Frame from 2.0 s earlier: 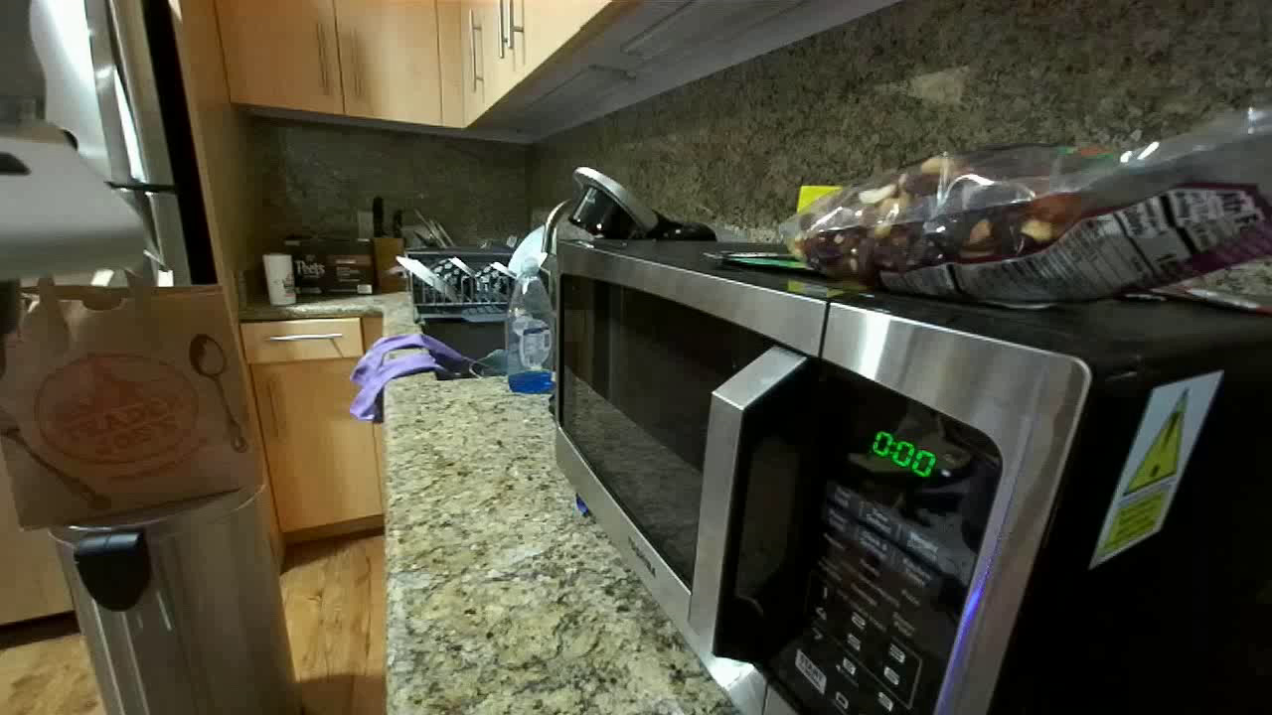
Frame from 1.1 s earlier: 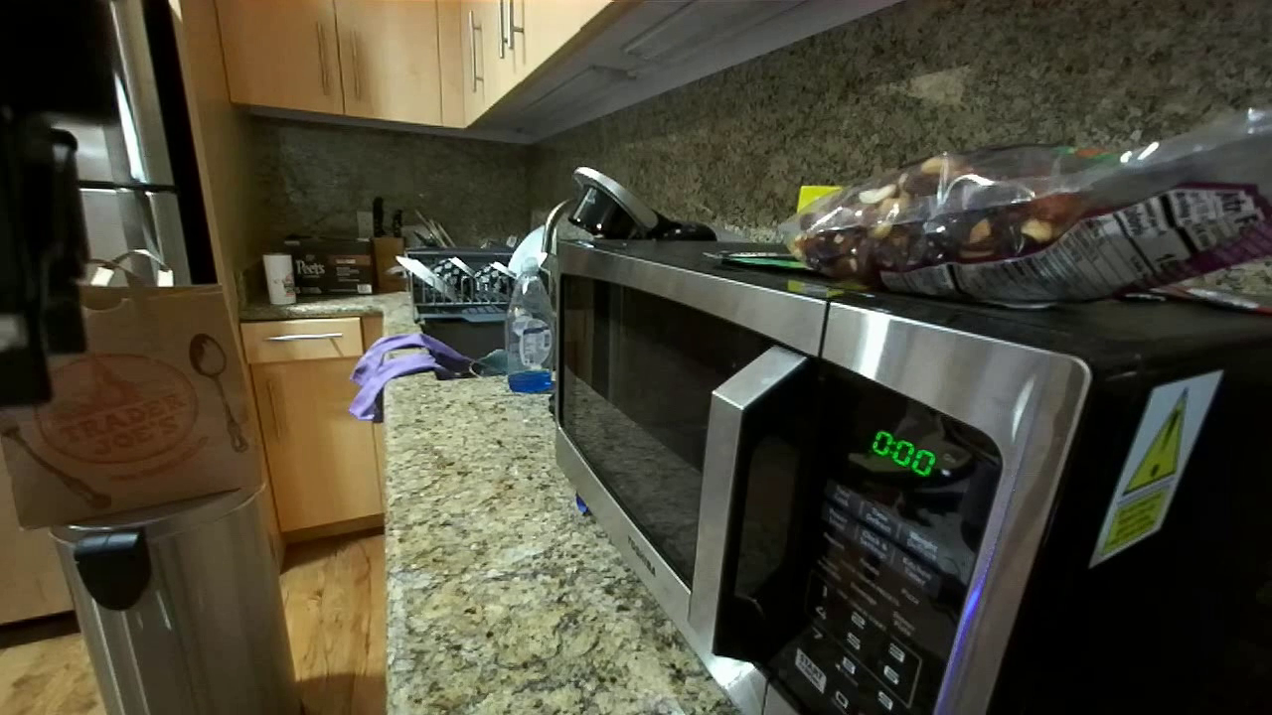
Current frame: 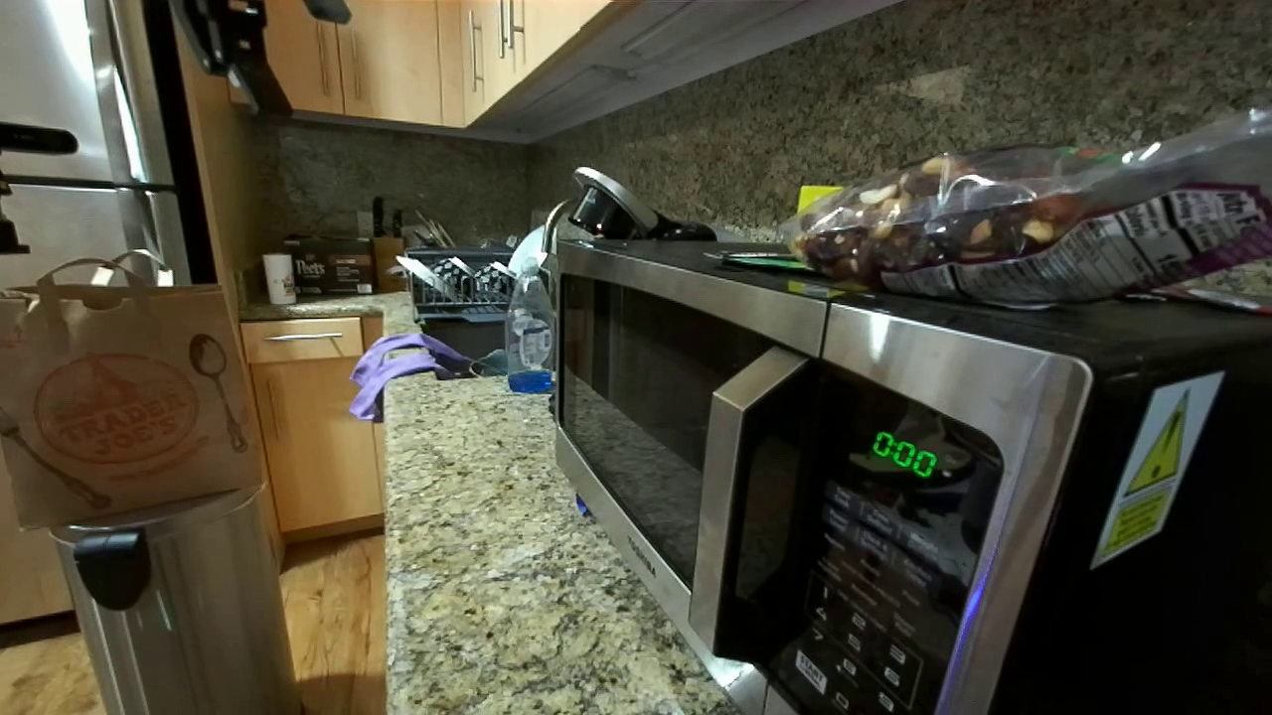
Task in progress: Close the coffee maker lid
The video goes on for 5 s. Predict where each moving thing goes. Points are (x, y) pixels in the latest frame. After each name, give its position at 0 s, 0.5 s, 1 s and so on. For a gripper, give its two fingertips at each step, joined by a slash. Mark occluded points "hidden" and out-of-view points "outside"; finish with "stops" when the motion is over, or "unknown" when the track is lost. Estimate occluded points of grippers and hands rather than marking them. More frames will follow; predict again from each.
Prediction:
gripper: (332, 19)/(283, 111) outside/(354, 79) outside/(519, 44) (604, 29)/(551, 87) (608, 36)/(558, 90) (613, 60)/(567, 112) (610, 104)/(569, 150) (626, 114)/(589, 161) (625, 135)/(589, 179) (607, 144)/(564, 182) (593, 153)/(546, 186)

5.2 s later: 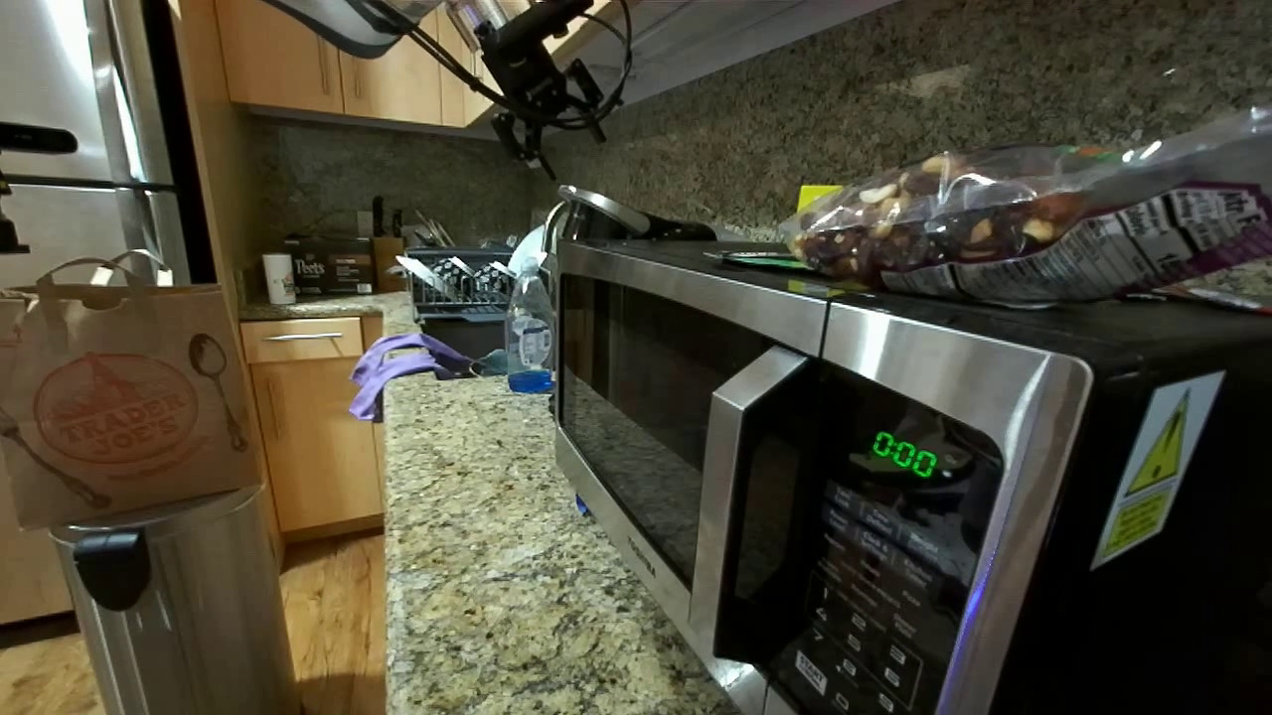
gripper: (601, 145)/(556, 180) (602, 120)/(559, 159) (628, 122)/(586, 164) (628, 139)/(586, 179) (611, 152)/(568, 188) (618, 177)/(572, 210) (616, 187)/(569, 218) (595, 188)/(547, 216) (605, 172)/(557, 202) (606, 180)/(557, 209) (604, 196)/(554, 223)

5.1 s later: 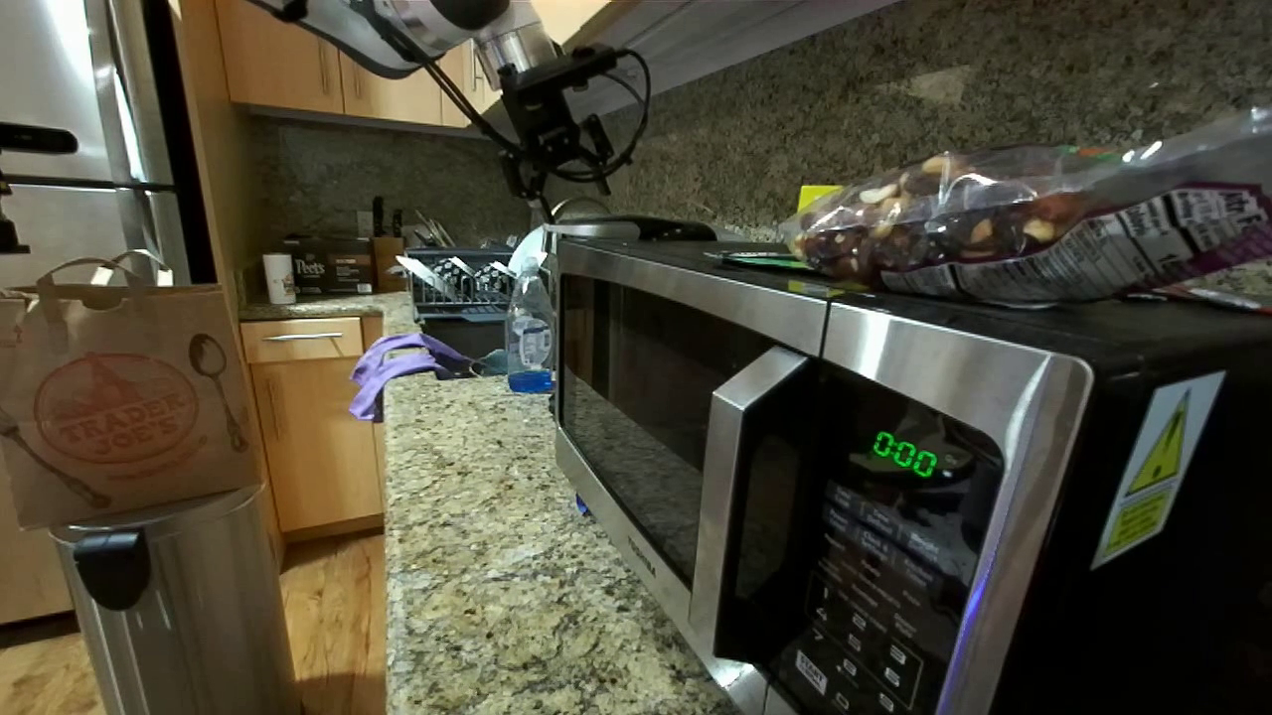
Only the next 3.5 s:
gripper: (605, 197)/(554, 223) (608, 212)/(554, 232) (610, 219)/(555, 237) (607, 192)/(553, 212) (588, 160)/(531, 181) (553, 148)/(492, 171) (511, 168)/(447, 197) (457, 143)/(387, 180)

